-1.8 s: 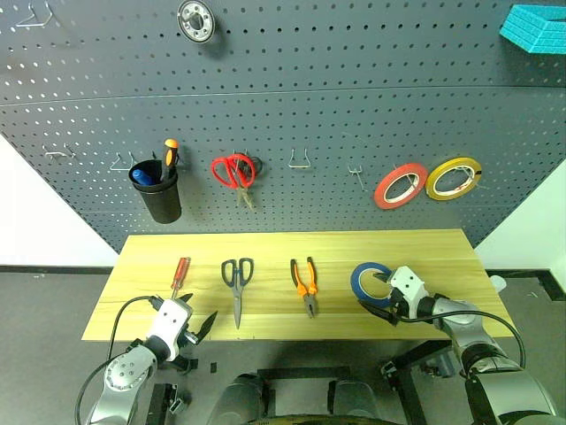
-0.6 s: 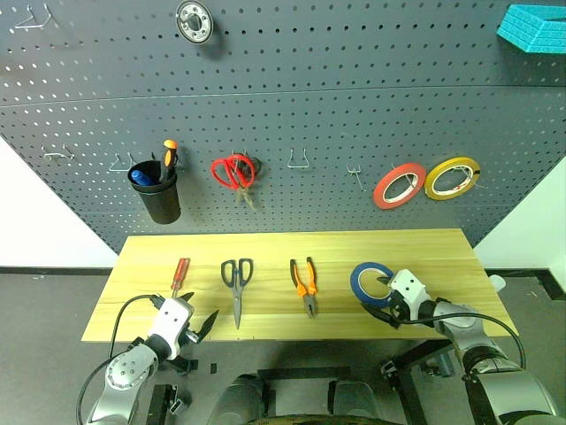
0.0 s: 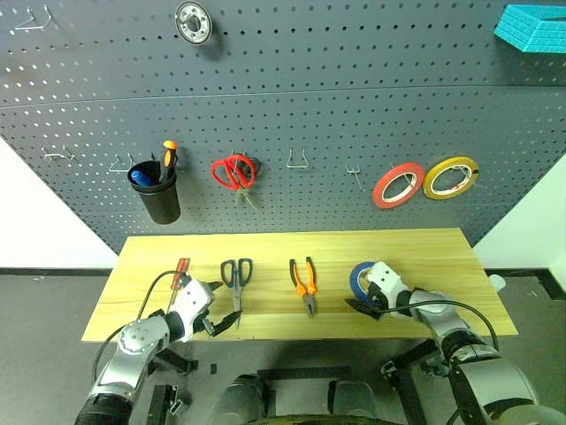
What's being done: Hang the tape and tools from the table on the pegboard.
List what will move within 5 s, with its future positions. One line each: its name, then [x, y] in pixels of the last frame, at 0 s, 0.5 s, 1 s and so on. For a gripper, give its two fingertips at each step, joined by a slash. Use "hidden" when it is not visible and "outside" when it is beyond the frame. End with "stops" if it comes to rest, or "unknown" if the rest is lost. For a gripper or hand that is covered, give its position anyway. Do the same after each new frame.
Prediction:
blue tape roll: [371, 283] [368, 282] [369, 284] [359, 264] [346, 212] [345, 183] [345, 185] [345, 186] [344, 182] [337, 174] [333, 173]
orange and black pliers: [304, 286] [302, 285] [302, 285] [302, 285] [301, 285] [300, 285] [300, 284] [299, 284] [297, 281] [289, 272] [278, 251]
dark blue-handled scissors: [236, 286] [234, 286] [234, 286] [233, 286] [233, 286] [232, 286] [232, 285] [231, 285] [229, 283] [222, 279] [219, 280]
red-handled screwdriver: [176, 287] [173, 288] [173, 288] [172, 288] [171, 288] [171, 288] [171, 288] [170, 288] [167, 286] [158, 285] [154, 286]
left gripper: [224, 282]/[242, 311] [234, 282]/[251, 312] [234, 283]/[251, 314] [232, 276]/[251, 305] [233, 256]/[256, 284] [235, 255]/[257, 284] [220, 261]/[241, 289] [204, 270]/[223, 298] [194, 283]/[211, 312] [193, 287]/[210, 317] [186, 270]/[208, 297]
right gripper: [362, 276]/[344, 299] [360, 280]/[346, 301] [361, 287]/[355, 302] [354, 276]/[353, 284] [344, 228]/[343, 235] [335, 206]/[333, 220] [320, 228]/[314, 255] [301, 248]/[295, 279] [285, 262]/[282, 286] [282, 272]/[278, 284] [279, 252]/[274, 263]

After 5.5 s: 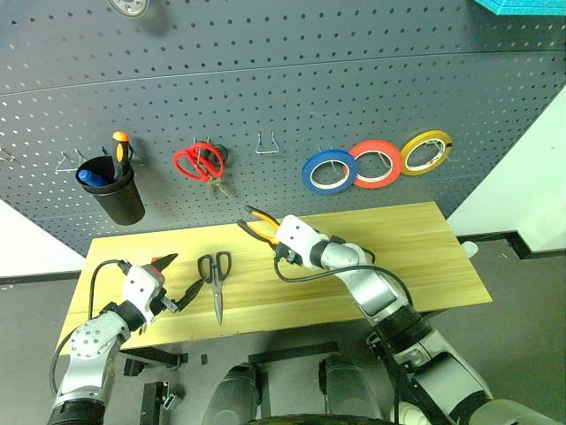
blue tape roll: [329, 172] [332, 171] [336, 169] [337, 164] [338, 160] [337, 160] [334, 161] [333, 164] [342, 164] stops
orange and black pliers: [268, 229] [256, 150] [257, 75] [260, 76] [262, 88] [266, 110] [269, 115] [271, 118] [280, 118] stops
dark blue-handled scissors: [216, 281] [218, 278] [220, 275] [218, 272] [217, 270] [217, 270] [217, 270] [217, 272] [222, 270] stops
red-handled screwdriver: [150, 288] hidden hidden hidden hidden hidden hidden hidden [159, 273] stops
left gripper: [179, 253]/[205, 276] [177, 232]/[211, 251] [182, 217]/[221, 235] [182, 220]/[221, 238] [181, 223]/[221, 240] [181, 216]/[221, 234] [185, 206]/[225, 225] [184, 214]/[223, 230] [186, 257]/[225, 264] [198, 273]/[236, 276] [208, 275]/[238, 278]
right gripper: [277, 231]/[270, 242] [271, 154]/[256, 171] [274, 81]/[252, 102] [276, 83]/[251, 99] [276, 86]/[249, 102] [282, 87]/[248, 109] [293, 87]/[254, 121] [299, 142]/[256, 183] [305, 207]/[285, 247] [311, 234]/[299, 272] [316, 235]/[304, 273]

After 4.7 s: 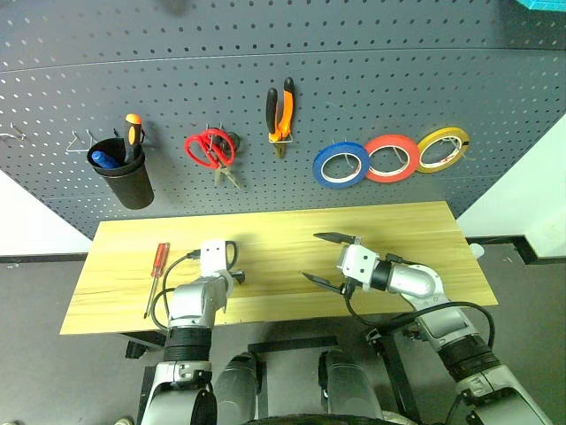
dark blue-handled scissors: [222, 269] [222, 269] [216, 268] [210, 266] [205, 265] [205, 265] [201, 265] [196, 263] [198, 264] [213, 244] [252, 251]
left gripper: [205, 273]/[243, 275] [210, 276]/[235, 280] [199, 267]/[227, 272] [188, 258]/[219, 263] [180, 252]/[213, 258] [186, 259]/[218, 262] [193, 267]/[210, 267] [195, 268]/[203, 268] [195, 272]/[201, 273] [197, 245]/[206, 247] [194, 220]/[205, 223]
right gripper: [313, 235]/[302, 273] [317, 236]/[306, 274] [319, 227]/[306, 266] [320, 219]/[307, 258] [322, 212]/[307, 252] [321, 233]/[310, 271] [319, 225]/[305, 263] [318, 221]/[304, 259] [320, 213]/[308, 248] [324, 203]/[317, 237] [331, 198]/[331, 233]

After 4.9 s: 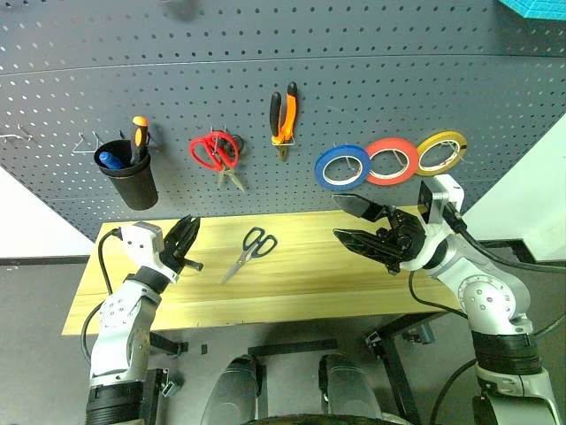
dark blue-handled scissors: [252, 251] [253, 251] [250, 251] [250, 250] [250, 249] [246, 250] [244, 241] [225, 239] [203, 192] [189, 170] [195, 169]
left gripper: [191, 214]/[200, 217] [207, 244]/[225, 248] [222, 243]/[247, 253] [229, 251]/[249, 263] [233, 251]/[247, 262] [237, 252]/[245, 258] [235, 248]/[241, 253] [216, 253]/[223, 257] [203, 213]/[210, 216] [191, 191]/[198, 194] [195, 189]/[202, 192]
right gripper: [333, 196]/[333, 231] [325, 206]/[323, 240] [324, 209]/[319, 240] [325, 208]/[317, 237] [325, 207]/[315, 236] [325, 204]/[313, 233] [323, 207]/[314, 236] [321, 226]/[314, 262] [321, 225]/[315, 266] [320, 215]/[315, 257] [319, 209]/[313, 250]

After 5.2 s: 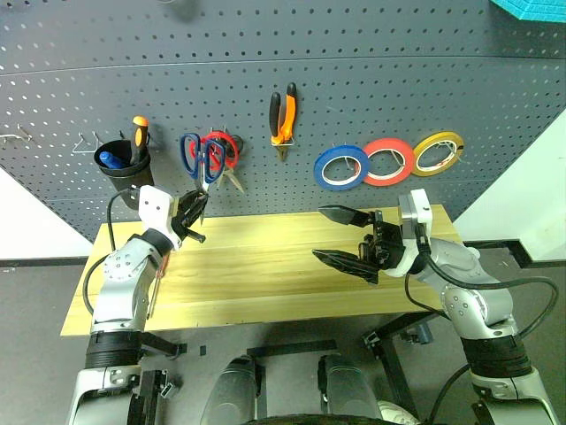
blue tape roll: [341, 167] [338, 168] [337, 169] [338, 170] [333, 169] [332, 167] [330, 166] [331, 166] [335, 167] stops
orange and black pliers: [282, 123] [280, 124] [280, 126] [281, 126] [274, 125] [272, 123] [269, 122] [270, 122] [275, 122] [280, 123] [279, 126]
dark blue-handled scissors: [203, 170] [214, 171] [224, 172] [215, 171] [203, 170] [209, 169] [196, 167] [195, 167] [200, 167] [206, 167] [210, 169]
red-handled screwdriver: [158, 276] [157, 277] [157, 278] [157, 278] [154, 280] [158, 279] [163, 275] [144, 230] [112, 160] [80, 89] [90, 98]
left gripper: [201, 190]/[208, 194] [195, 194]/[212, 200] [181, 210]/[210, 217] [149, 259]/[181, 262] [142, 269]/[175, 272] [152, 274]/[169, 275] [160, 269]/[170, 271] [142, 225]/[155, 226] [110, 156]/[125, 158] [78, 88]/[95, 89] [83, 96]/[106, 98]
right gripper: [317, 209]/[311, 251] [316, 206]/[308, 248] [313, 213]/[303, 256] [307, 259]/[302, 301] [315, 273]/[310, 316] [322, 279]/[315, 321] [317, 250]/[309, 294] [311, 222]/[302, 268] [307, 208]/[297, 255] [302, 195]/[293, 242] [304, 197]/[294, 243]

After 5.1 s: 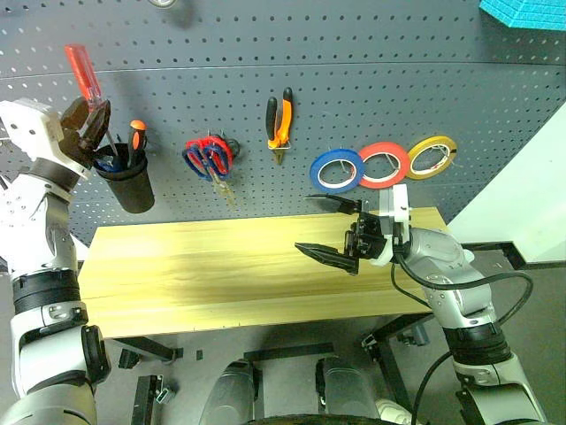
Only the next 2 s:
orange and black pliers: [279, 127] [274, 128] [272, 131] [272, 135] [272, 138]
red-handled screwdriver: [92, 99] [122, 156] [132, 175] [135, 177] [137, 180]
left gripper: [84, 97]/[109, 100] [85, 103]/[124, 120] [109, 170]/[149, 189] [149, 274]/[180, 289] [164, 296]/[192, 310]
right gripper: [304, 197]/[294, 243] [308, 202]/[298, 247] [336, 225]/[324, 265] [381, 262]/[365, 291] [389, 268]/[371, 295]

